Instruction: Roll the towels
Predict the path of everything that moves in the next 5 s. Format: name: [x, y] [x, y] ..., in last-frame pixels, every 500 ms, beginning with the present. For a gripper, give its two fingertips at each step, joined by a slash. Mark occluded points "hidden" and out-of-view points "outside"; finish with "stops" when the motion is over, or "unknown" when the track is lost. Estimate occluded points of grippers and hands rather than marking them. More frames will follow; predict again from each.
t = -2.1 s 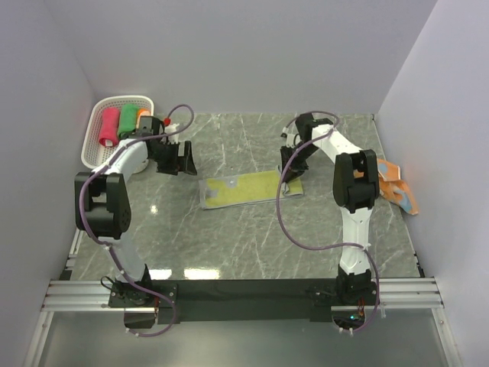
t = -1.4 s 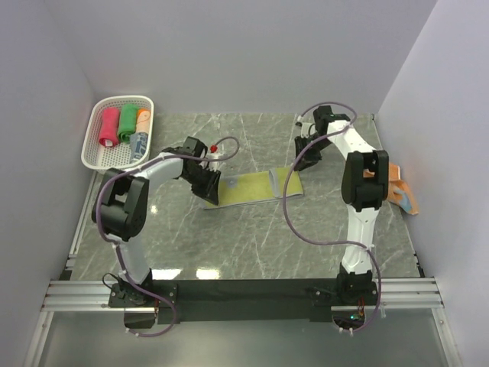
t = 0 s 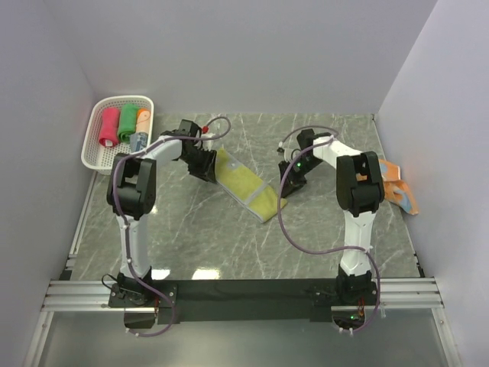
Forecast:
robot's left gripper: [209, 180]/[216, 181] [217, 161]/[224, 163] [199, 154]/[212, 158] [220, 191]/[228, 207] [242, 215]/[244, 236] [245, 223]/[245, 227] [243, 220]/[243, 221] [238, 217]/[239, 217] [237, 214]/[238, 214] [237, 214]/[239, 214] [234, 210]/[237, 210]
robot's right gripper: [280, 197]/[282, 197] [262, 219]/[264, 220] [258, 182]/[261, 182] [242, 212]/[244, 212] [242, 211]/[243, 213] [241, 210]/[245, 212] [269, 180]/[275, 182] [271, 197]/[278, 194] [253, 207]/[259, 199] [246, 211]/[251, 203] [246, 211]/[246, 211]

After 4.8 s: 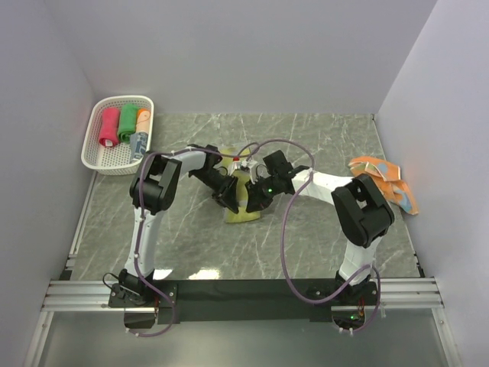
yellow and grey towel: [239, 185] [236, 184] [237, 182] [237, 182] [235, 184] [224, 191] [222, 192] [217, 193] stops
robot's left gripper: [236, 212]/[238, 212] [221, 201]/[225, 201] [218, 203]/[223, 214] [229, 208]/[229, 222] [231, 217]/[231, 219] [221, 228]/[221, 230] [218, 226]/[218, 227] [213, 224]/[213, 224] [213, 224]/[213, 223] [210, 223]/[211, 222] [206, 215]/[209, 213]
robot's right gripper: [247, 210]/[247, 210] [243, 212]/[243, 212] [240, 212]/[240, 212] [243, 212]/[243, 212] [241, 208]/[241, 208] [236, 219]/[237, 220] [257, 190]/[261, 188] [231, 209]/[234, 198] [219, 221]/[219, 215] [219, 228]/[219, 218] [218, 223]/[218, 223]

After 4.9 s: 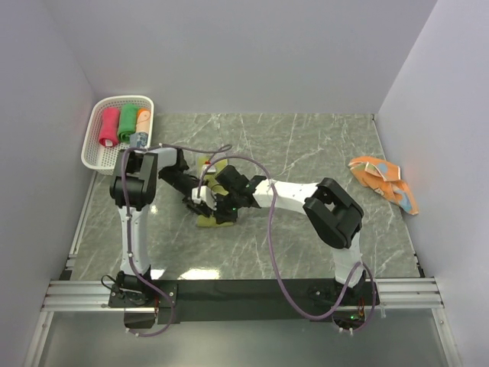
robot's left gripper: [207, 217]/[209, 215] [183, 170]/[188, 172] [183, 200]/[189, 211] [211, 218]/[212, 232] [212, 224]/[212, 225] [210, 220]/[211, 220] [210, 214]/[210, 215] [210, 215]/[210, 215] [206, 211]/[209, 210] [183, 168]/[187, 169] [191, 189]/[197, 201]
robot's right gripper: [218, 222]/[218, 222] [220, 224]/[220, 224] [218, 222]/[218, 222] [218, 222]/[218, 222] [221, 220]/[222, 220] [263, 178]/[267, 176] [237, 202]/[240, 194] [215, 221]/[215, 207] [214, 215]/[214, 215] [219, 222]/[219, 222] [218, 217]/[218, 217]

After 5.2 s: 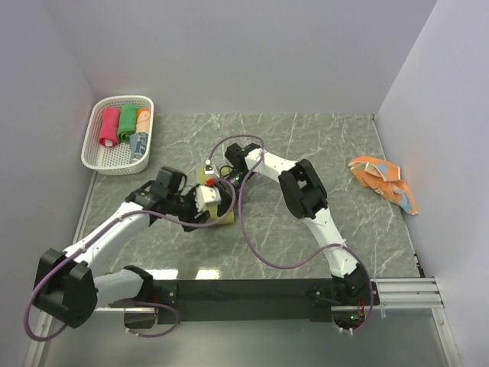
robot's left gripper: [202, 209]/[206, 224] [213, 215]/[214, 223] [214, 215]/[214, 218] [210, 210]/[211, 211] [210, 210]/[211, 210] [209, 209]/[211, 209] [204, 206]/[208, 204] [180, 170]/[184, 169] [183, 189]/[189, 199] [205, 199]/[208, 213] [206, 207]/[206, 208]
robot's right gripper: [219, 217]/[219, 217] [219, 217]/[219, 217] [233, 190]/[237, 189] [262, 175]/[265, 172] [217, 213]/[219, 201] [217, 209]/[217, 208] [218, 210]/[218, 210] [217, 211]/[217, 211] [217, 209]/[217, 209] stops

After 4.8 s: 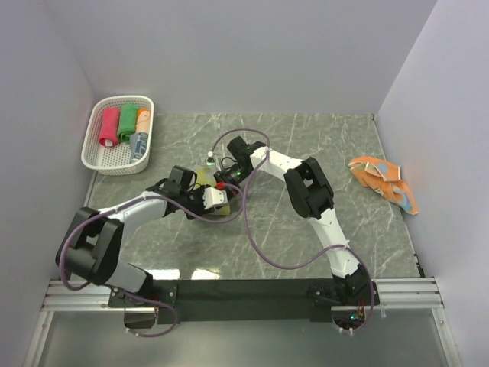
yellow and grey towel: [212, 192] [212, 190] [209, 188] [209, 195] [209, 199] [209, 198] [211, 200] [214, 203] [216, 206] stops
robot's left gripper: [205, 204]/[207, 214] [204, 205]/[204, 205] [204, 203]/[204, 203] [204, 211]/[204, 211] [202, 214]/[203, 214] [200, 210]/[202, 210] [160, 143]/[168, 145] [142, 111]/[164, 127] [201, 202]/[206, 225] [213, 213]/[213, 224] [214, 217]/[214, 222]
robot's right gripper: [218, 208]/[218, 208] [236, 193]/[240, 191] [260, 179]/[263, 176] [225, 209]/[229, 189] [210, 216]/[210, 200] [210, 213]/[210, 213] [215, 215]/[215, 214] [214, 216]/[215, 215] [218, 219]/[218, 218] [218, 219]/[219, 219] [222, 212]/[225, 211]

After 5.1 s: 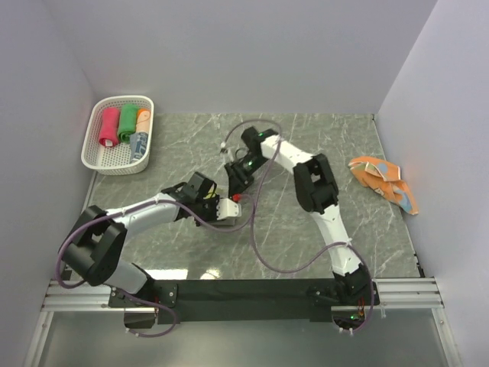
robot's left gripper: [214, 217]/[214, 222] [213, 210]/[214, 213] [214, 207]/[216, 207] [214, 210]/[216, 209] [211, 210]/[215, 209] [185, 179]/[190, 178] [167, 168]/[175, 171] [201, 211]/[203, 225] [213, 215]/[213, 229] [215, 223]/[214, 238] [214, 227]/[212, 242]
robot's right gripper: [229, 199]/[234, 197] [261, 153]/[269, 147] [251, 191]/[255, 183] [222, 212]/[221, 197] [221, 208]/[221, 208] [220, 210]/[220, 210] [216, 207]/[216, 207] [217, 216]/[217, 216] [219, 219]/[219, 219] [222, 229]/[222, 229] [222, 235]/[222, 235]

